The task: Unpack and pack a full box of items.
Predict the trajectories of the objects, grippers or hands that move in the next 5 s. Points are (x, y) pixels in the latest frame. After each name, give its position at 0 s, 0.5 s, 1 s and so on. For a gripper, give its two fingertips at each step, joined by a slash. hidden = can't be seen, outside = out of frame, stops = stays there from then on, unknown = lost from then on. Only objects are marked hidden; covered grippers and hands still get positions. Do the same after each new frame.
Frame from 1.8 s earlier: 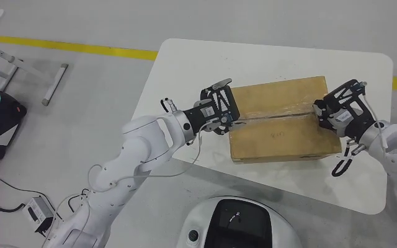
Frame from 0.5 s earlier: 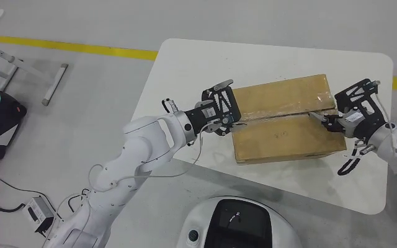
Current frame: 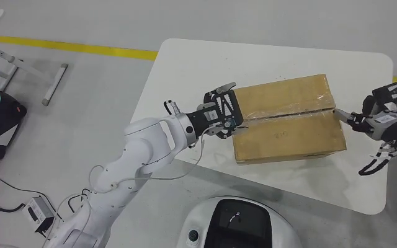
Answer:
robot's left gripper: (230, 81)/(247, 132) (222, 71)/(243, 121) (201, 64)/(228, 110) (203, 67)/(229, 113) (204, 67)/(230, 114) (190, 59)/(220, 104) (188, 58)/(219, 103) (178, 53)/(212, 97) (177, 56)/(212, 100) (184, 59)/(216, 105) (184, 59)/(216, 105)
robot's right gripper: (331, 115)/(368, 102) (311, 95)/(311, 95) (268, 106)/(268, 106) (264, 117)/(264, 116) (272, 105)/(272, 105) (249, 115)/(249, 115) (250, 109)/(250, 109) (234, 122)/(234, 122) (240, 109)/(241, 109) (270, 111)/(270, 111) (297, 96)/(297, 96)

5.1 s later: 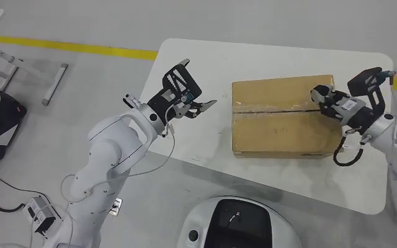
robot's right gripper: (309, 92)/(310, 92) (325, 75)/(325, 75) (287, 96)/(287, 95) (307, 108)/(308, 107) (332, 90)/(332, 90) (325, 81)/(325, 81) (304, 102)/(304, 102) (316, 108)/(316, 108) (311, 99)/(311, 99) (304, 110)/(304, 109) (312, 95)/(312, 95)

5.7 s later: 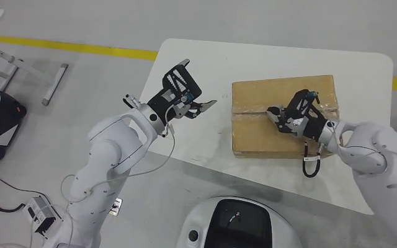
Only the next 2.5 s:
robot's right gripper: (265, 113)/(265, 113) (270, 108)/(271, 107) (286, 107)/(287, 107) (311, 105)/(312, 105) (356, 88)/(356, 87) (396, 84)/(396, 83)

